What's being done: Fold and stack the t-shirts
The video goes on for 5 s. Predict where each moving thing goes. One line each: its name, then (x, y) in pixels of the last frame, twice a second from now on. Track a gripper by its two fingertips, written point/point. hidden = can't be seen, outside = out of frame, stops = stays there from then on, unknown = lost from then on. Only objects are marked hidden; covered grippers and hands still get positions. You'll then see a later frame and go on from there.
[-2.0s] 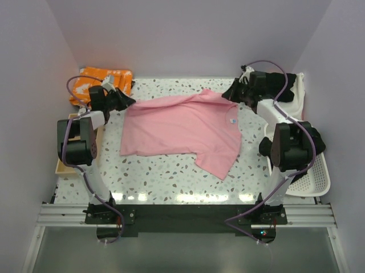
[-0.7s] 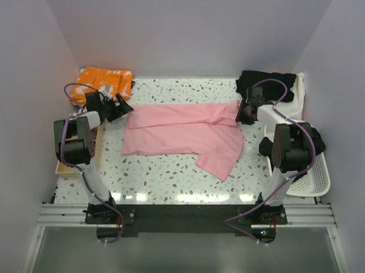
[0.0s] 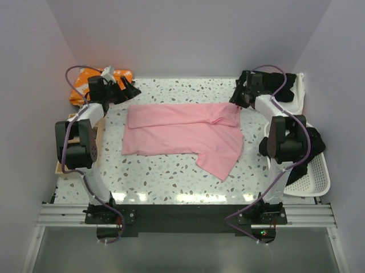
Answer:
robot's left gripper: (129, 96)/(141, 92) (144, 104)/(155, 100) (145, 107)/(156, 103) (143, 105)/(154, 101) (140, 97)/(152, 94) (140, 99)/(152, 96) (142, 107)/(156, 106) (140, 107)/(155, 105) (136, 109)/(152, 108) (121, 139)/(139, 135) (110, 149)/(128, 141)
robot's right gripper: (230, 101)/(235, 104) (215, 112)/(220, 113) (216, 126)/(219, 127) (214, 121)/(218, 122) (210, 109)/(214, 110) (208, 105)/(212, 106) (210, 102)/(214, 103) (211, 110)/(217, 111) (220, 137)/(226, 138) (225, 160)/(232, 161) (226, 168)/(233, 171)

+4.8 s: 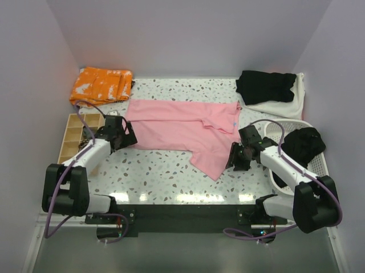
robot's left gripper: (115, 147)/(133, 141) (118, 148)/(128, 142) (125, 147)/(128, 145) (125, 148)/(126, 148) (124, 149)/(124, 149) (121, 148)/(128, 144) (127, 153)/(132, 151) (129, 149)/(129, 149) (124, 138)/(124, 138) (127, 138)/(127, 138) (129, 124)/(129, 124)
robot's right gripper: (226, 167)/(233, 169) (226, 167)/(232, 170) (223, 169)/(230, 173) (216, 170)/(218, 171) (226, 166)/(226, 166) (231, 169)/(231, 169) (231, 169)/(231, 169) (232, 167)/(232, 167) (236, 161)/(236, 161) (234, 147)/(234, 147) (232, 133)/(232, 133)

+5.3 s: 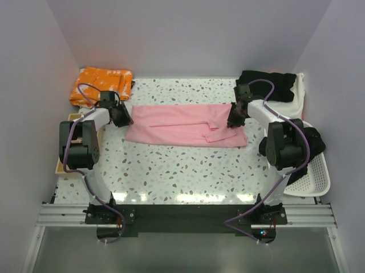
robot's left gripper: (129, 123)/(133, 122) (120, 121)/(136, 114) (133, 115)/(148, 109) (140, 117)/(154, 113) (140, 118)/(155, 114) (140, 119)/(155, 114) (140, 119)/(155, 114) (141, 121)/(155, 116) (141, 121)/(156, 116) stops
robot's right gripper: (229, 126)/(230, 127) (227, 124)/(232, 125) (217, 135)/(223, 136) (216, 138)/(222, 140) (213, 139)/(221, 141) (214, 140)/(220, 142) (217, 140)/(219, 140) (219, 139)/(219, 140) (220, 134)/(220, 134) (218, 118)/(218, 118) (220, 109)/(229, 109)

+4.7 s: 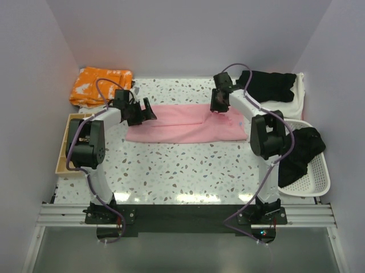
pink t-shirt: (186, 123) (186, 123) (186, 123) (185, 125) (181, 131) (180, 136) (179, 134) (178, 132) (174, 129) stops
robot's left gripper: (142, 122)/(156, 118) (143, 123)/(157, 118) (148, 100)/(161, 97) (150, 117)/(163, 115) (154, 145)/(168, 144) (163, 131)/(178, 133) (195, 98)/(204, 101) (190, 99)/(200, 103) (169, 93)/(182, 96) (169, 88)/(184, 92) (154, 131)/(170, 132)
robot's right gripper: (213, 111)/(219, 111) (225, 109)/(235, 110) (224, 118)/(234, 119) (219, 116)/(228, 118) (199, 96)/(208, 99) (196, 92)/(203, 95) (220, 84)/(230, 86) (208, 123)/(218, 124) (190, 145)/(199, 144) (183, 156)/(192, 152) (179, 164)/(187, 159)

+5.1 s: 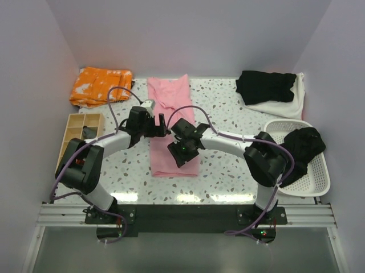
pink t-shirt: (173, 128) (173, 128) (173, 128) (173, 128) (173, 128) (173, 128) (173, 128) (173, 129) (173, 129) (172, 122) (172, 116)
robot's left gripper: (151, 130)/(168, 130) (151, 132)/(167, 132) (148, 134)/(165, 133) (145, 143)/(160, 142) (148, 161)/(158, 160) (150, 172)/(158, 170) (153, 170)/(159, 169) (154, 173)/(155, 173) (155, 169)/(155, 169) (161, 149)/(161, 149) (159, 130)/(159, 130)
robot's right gripper: (178, 166)/(186, 161) (180, 168)/(181, 167) (186, 170)/(196, 163) (198, 155)/(210, 152) (197, 169)/(207, 169) (194, 167)/(203, 168) (190, 167)/(198, 169) (196, 171)/(196, 171) (196, 171)/(196, 171) (187, 147)/(187, 147) (186, 131)/(186, 131)

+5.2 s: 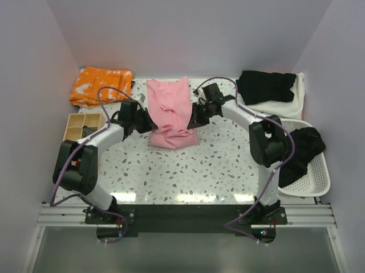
pink t-shirt: (172, 114) (172, 112) (172, 111) (172, 111) (172, 112) (172, 113) (172, 113) (172, 113) (172, 113) (173, 115) (175, 122)
robot's left gripper: (157, 127)/(157, 127) (157, 121)/(157, 121) (148, 114)/(161, 109) (157, 110)/(168, 108) (158, 122)/(169, 120) (155, 125)/(166, 123) (139, 120)/(154, 118) (138, 145)/(152, 142) (148, 142)/(156, 140) (155, 144)/(156, 144) (155, 153)/(156, 153)
robot's right gripper: (188, 128)/(188, 128) (191, 118)/(191, 118) (194, 109)/(201, 111) (179, 109)/(185, 110) (184, 119)/(189, 120) (188, 123)/(195, 124) (196, 122)/(203, 122) (200, 140)/(207, 141) (192, 138)/(198, 139) (191, 141)/(192, 141) (196, 156)/(196, 156)

